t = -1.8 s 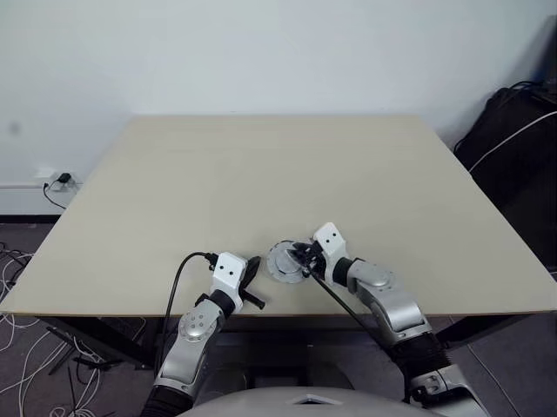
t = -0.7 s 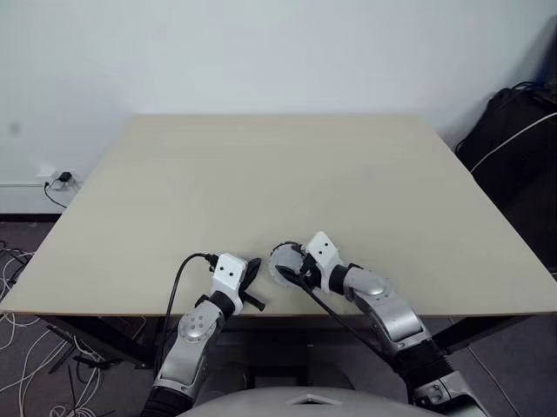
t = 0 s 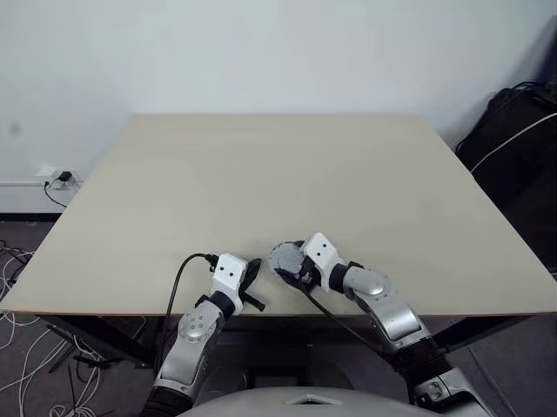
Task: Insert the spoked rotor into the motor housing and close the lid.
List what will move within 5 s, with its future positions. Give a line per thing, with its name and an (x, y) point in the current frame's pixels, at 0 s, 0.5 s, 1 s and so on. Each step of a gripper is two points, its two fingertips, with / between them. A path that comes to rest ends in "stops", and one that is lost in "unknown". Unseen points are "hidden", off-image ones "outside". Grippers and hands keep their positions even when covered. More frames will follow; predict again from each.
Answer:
left gripper: (258, 258)/(261, 259) (257, 259)/(260, 260) (256, 260)/(260, 260) (256, 260)/(260, 261) (258, 259)/(261, 260) (269, 250)/(271, 252) (279, 241)/(281, 243) (284, 246)/(285, 248) stops
right gripper: (274, 268)/(292, 243) (274, 265)/(292, 245) (275, 263)/(293, 244) (275, 260)/(294, 243) (276, 259)/(295, 242) (276, 259)/(295, 242) (277, 259)/(296, 242) (280, 262)/(302, 244) (296, 283)/(318, 262) (298, 280)/(314, 268) (296, 270)/(305, 269)

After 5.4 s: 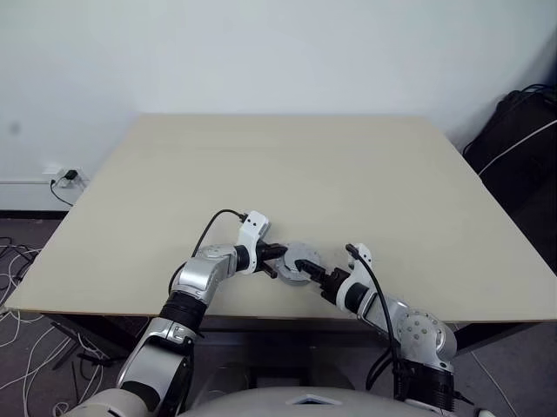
gray round lid: (298, 260) (297, 259) (295, 258) (292, 256) (292, 256) (292, 255) (291, 246) (287, 233) (273, 235) (265, 245) (266, 246)
gray cylindrical motor housing: (298, 265) (297, 264) (295, 262) (292, 261) (292, 261) (292, 261) (291, 252) (287, 239) (273, 241) (265, 251) (266, 252)
left gripper: (286, 248)/(287, 249) (285, 247)/(285, 249) (282, 245)/(283, 248) (280, 244)/(281, 247) (278, 239)/(279, 241) (275, 232)/(277, 234) (256, 233)/(257, 237) (254, 240)/(254, 247) (265, 238)/(263, 252) stops
right gripper: (295, 262)/(298, 269) (296, 257)/(299, 268) (296, 254)/(301, 268) (297, 252)/(302, 268) (299, 256)/(303, 269) (300, 259)/(304, 270) (302, 251)/(305, 262) (299, 239)/(301, 252) (285, 239)/(290, 254) (278, 249)/(284, 263) (279, 248)/(285, 264)

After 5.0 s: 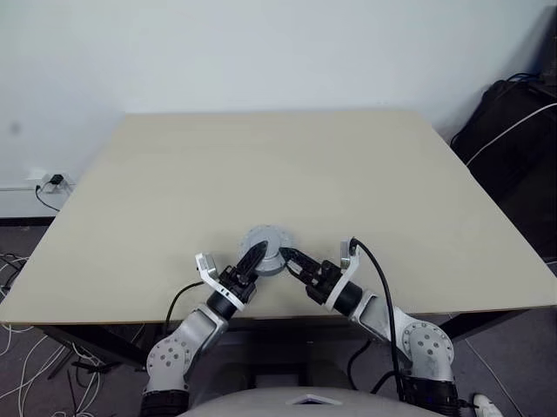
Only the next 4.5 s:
gray round lid: (266, 246) (247, 223) (241, 209) (238, 208) (232, 215) (232, 218) (238, 216) stops
gray cylindrical motor housing: (266, 252) (247, 228) (241, 213) (238, 211) (232, 219) (232, 224) (238, 221) stops
left gripper: (267, 241)/(264, 255) (248, 217)/(246, 230) (244, 201)/(242, 213) (244, 196)/(241, 209) (241, 213)/(238, 227) (209, 249)/(222, 251) (173, 261)/(206, 254) (179, 254)/(214, 250) (190, 250)/(225, 250) (195, 247)/(229, 250)
right gripper: (279, 248)/(285, 264) (279, 254)/(297, 251) (286, 260)/(315, 248) (296, 261)/(329, 247) (296, 264)/(328, 251) (310, 262)/(343, 255) (327, 257)/(362, 255) stops

